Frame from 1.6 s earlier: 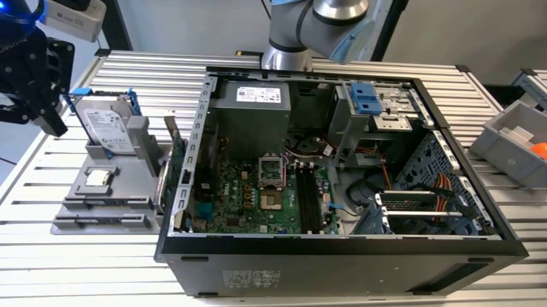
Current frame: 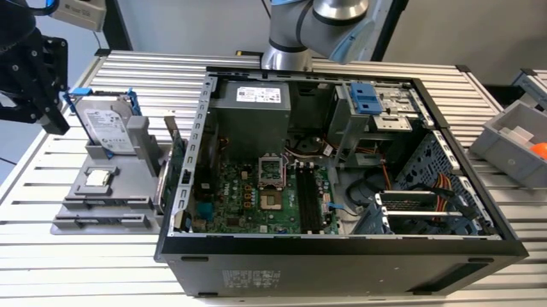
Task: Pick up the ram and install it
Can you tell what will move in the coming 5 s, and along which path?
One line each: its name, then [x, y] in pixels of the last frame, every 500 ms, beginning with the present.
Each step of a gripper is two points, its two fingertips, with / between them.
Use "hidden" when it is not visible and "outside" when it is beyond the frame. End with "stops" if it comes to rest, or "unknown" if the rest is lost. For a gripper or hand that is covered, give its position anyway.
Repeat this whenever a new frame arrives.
gripper: [59, 130]/[59, 130] [60, 128]/[60, 128] [60, 128]/[60, 128] [60, 128]/[60, 128] [59, 128]/[59, 128] [59, 129]/[59, 129] [59, 129]/[59, 129] [59, 129]/[59, 129] [66, 97]/[40, 149] stops

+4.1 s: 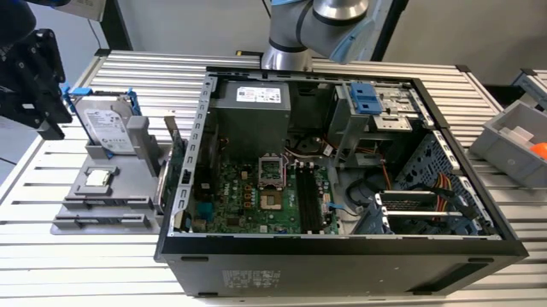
gripper: [66, 97]/[40, 149] [65, 97]/[40, 149] [66, 98]/[41, 149] [67, 100]/[42, 151] [67, 100]/[43, 152] [68, 102]/[44, 153] [69, 103]/[45, 154] [70, 105]/[46, 156] [70, 106]/[47, 157] stops

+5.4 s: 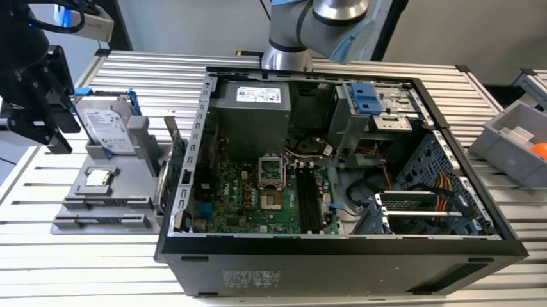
gripper: [73, 110]/[51, 161] [74, 112]/[52, 163] [75, 114]/[54, 165] [76, 116]/[55, 166] [77, 117]/[56, 168] [78, 119]/[57, 169] [79, 120]/[58, 170] [80, 121]/[60, 172] [81, 123]/[61, 173] stops

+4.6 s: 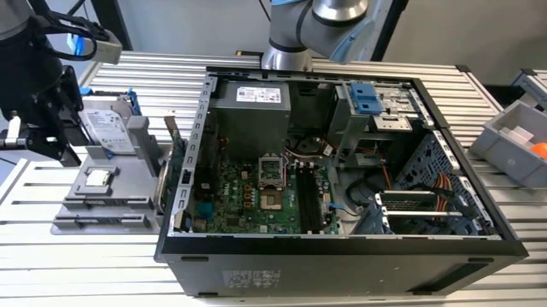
gripper: [82, 124]/[62, 175] [83, 126]/[63, 176] [83, 127]/[64, 177] [84, 128]/[65, 178] [85, 129]/[66, 179] [86, 131]/[67, 180] [86, 132]/[68, 181] stops

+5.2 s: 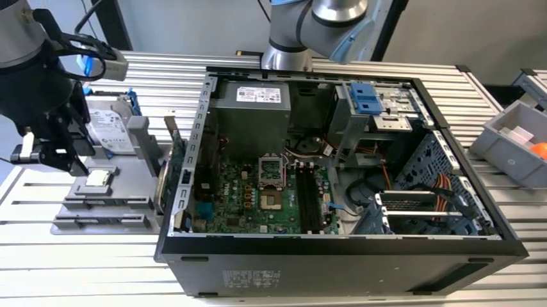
gripper: [88, 136]/[70, 185] [89, 137]/[71, 186] [89, 137]/[71, 186] [90, 138]/[72, 187] [91, 140]/[73, 188] [91, 141]/[74, 190] [92, 142]/[75, 191] [93, 144]/[77, 192] stops

